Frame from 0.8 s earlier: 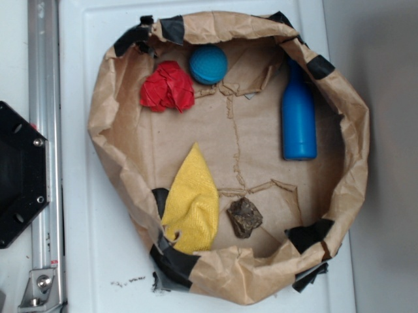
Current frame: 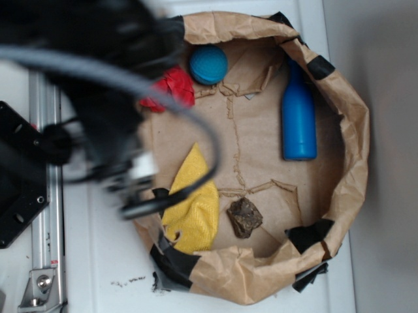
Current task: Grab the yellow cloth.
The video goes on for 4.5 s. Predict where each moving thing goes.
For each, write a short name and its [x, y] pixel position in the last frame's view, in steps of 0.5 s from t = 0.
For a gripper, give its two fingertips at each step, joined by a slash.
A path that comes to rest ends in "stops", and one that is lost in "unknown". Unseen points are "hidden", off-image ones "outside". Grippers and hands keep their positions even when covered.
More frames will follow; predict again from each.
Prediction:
yellow cloth: [192, 206] [192, 206] [193, 206] [189, 206] [189, 206] [189, 206] [184, 209] [181, 211] [181, 207] [185, 178]
brown rock: [244, 217] [244, 217] [246, 224] [240, 242] [237, 246] stops
black robot gripper: [98, 121]/[123, 183] [189, 114]/[216, 175] [223, 132]/[245, 179] [208, 155]/[227, 203] [212, 131]/[234, 186] [205, 152]/[225, 206] [184, 189]/[199, 233] [187, 198]/[196, 223] [181, 195]/[189, 215] [178, 159]/[185, 178]

